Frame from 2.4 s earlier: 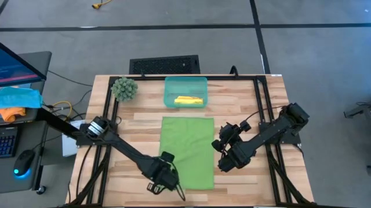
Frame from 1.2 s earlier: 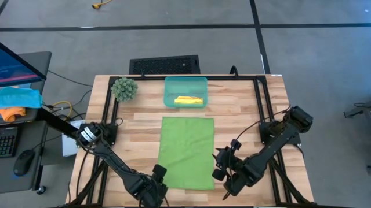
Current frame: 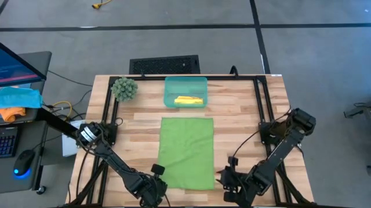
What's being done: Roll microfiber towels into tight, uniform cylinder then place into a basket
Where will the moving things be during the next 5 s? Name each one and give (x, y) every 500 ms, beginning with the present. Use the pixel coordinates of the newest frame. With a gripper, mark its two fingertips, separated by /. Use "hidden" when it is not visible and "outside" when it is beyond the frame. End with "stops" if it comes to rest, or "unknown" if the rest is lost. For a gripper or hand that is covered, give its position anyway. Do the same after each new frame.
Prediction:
green microfiber towel: (186, 153) (186, 153) (186, 153) (186, 153) (186, 153) (187, 155) (186, 155) (185, 155) (186, 151) (186, 146) (186, 144)
robot's left gripper: (160, 185)/(160, 186) (160, 185)/(160, 186) (162, 184)/(162, 184) (162, 184)/(161, 184) (162, 183)/(161, 184) (161, 184)/(161, 185) (159, 181)/(159, 181) (154, 180)/(154, 180) (156, 154)/(156, 154) (158, 130)/(158, 130) (161, 123)/(161, 123)
robot's right gripper: (216, 180)/(216, 173) (214, 186)/(214, 178) (214, 190)/(213, 181) (211, 194)/(210, 186) (211, 190)/(210, 186) (210, 190)/(210, 190) (208, 186)/(208, 186) (207, 190)/(207, 190) (209, 170)/(209, 170) (212, 150)/(212, 150) (214, 144)/(214, 143)

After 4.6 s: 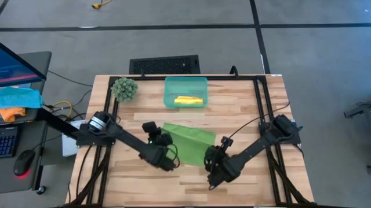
green microfiber towel: (186, 145) (186, 144) (186, 144) (186, 144) (186, 144) (186, 144) (186, 144) (186, 144) (184, 140) (174, 133) (174, 133)
robot's left gripper: (159, 127)/(159, 127) (161, 123)/(162, 123) (162, 124)/(162, 124) (162, 124)/(163, 128) (162, 135)/(163, 138) (177, 135)/(178, 139) (186, 139)/(187, 143) (184, 142)/(185, 145) (180, 137)/(180, 141) (183, 137)/(184, 141) (192, 148)/(192, 152)
robot's right gripper: (212, 147)/(212, 147) (214, 143)/(214, 142) (213, 141)/(213, 141) (211, 137)/(212, 137) (212, 136)/(215, 132) (222, 125)/(226, 120) (221, 125)/(225, 120) (223, 121)/(228, 117) stops

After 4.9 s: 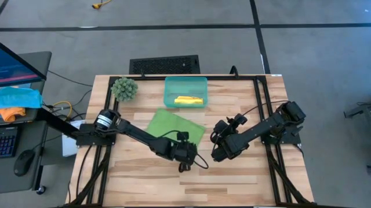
green microfiber towel: (174, 133) (174, 134) (171, 141) (166, 148) (162, 148) stops
robot's left gripper: (193, 148)/(193, 152) (189, 153)/(189, 156) (172, 166)/(171, 170) (155, 171)/(153, 175) (150, 172)/(149, 176) (145, 179)/(144, 183) (146, 183)/(146, 188) (148, 181)/(147, 189) (147, 177)/(147, 186) (144, 175)/(145, 183) (144, 175)/(144, 183)
robot's right gripper: (223, 122)/(227, 117) (222, 121)/(227, 117) (222, 120)/(226, 116) (219, 120)/(223, 115) (205, 121)/(208, 116) (192, 144)/(193, 137) (187, 162)/(187, 156) (181, 169)/(180, 162) (179, 170)/(178, 164) (172, 170)/(172, 163) (175, 178)/(173, 170)

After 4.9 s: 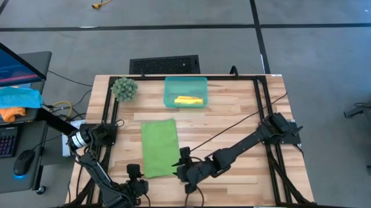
robot's right gripper: (173, 175)/(172, 168) (181, 187)/(180, 180) (190, 191)/(188, 183) (188, 187)/(186, 179) (185, 183)/(183, 175) (184, 180)/(182, 173) (180, 180)/(178, 173) (179, 177)/(177, 170) stops

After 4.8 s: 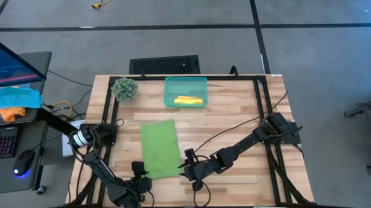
robot's left gripper: (148, 173)/(149, 181) (149, 175)/(149, 183) (148, 172)/(148, 180) (151, 176)/(151, 179) (154, 176)/(154, 176) (154, 176)/(154, 176) (155, 175)/(155, 175) (153, 177)/(153, 177) (151, 177)/(152, 181) (148, 177)/(150, 186) (151, 178)/(152, 187)

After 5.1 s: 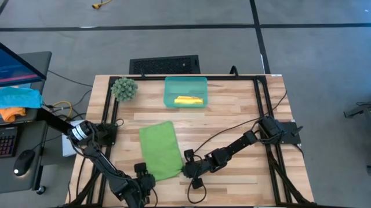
green microfiber towel: (160, 153) (159, 153) (159, 154) (159, 154) (159, 154) (159, 154) (161, 157) (163, 159) (164, 160) (163, 157) (163, 155)
robot's left gripper: (152, 177)/(153, 186) (153, 178)/(154, 184) (155, 179)/(155, 179) (155, 179)/(155, 179) (155, 180)/(155, 180) (154, 182)/(154, 182) (154, 182)/(154, 182) (153, 185)/(153, 185) (148, 179)/(148, 179) (143, 160)/(143, 160) (142, 152)/(142, 152)
robot's right gripper: (181, 170)/(181, 170) (181, 171)/(181, 170) (181, 171)/(181, 171) (182, 171)/(181, 171) (182, 171)/(181, 171) (182, 172)/(182, 172) (184, 172)/(184, 171) (185, 175)/(185, 175) (183, 174)/(183, 174) (176, 152)/(176, 151) (175, 145)/(175, 144)

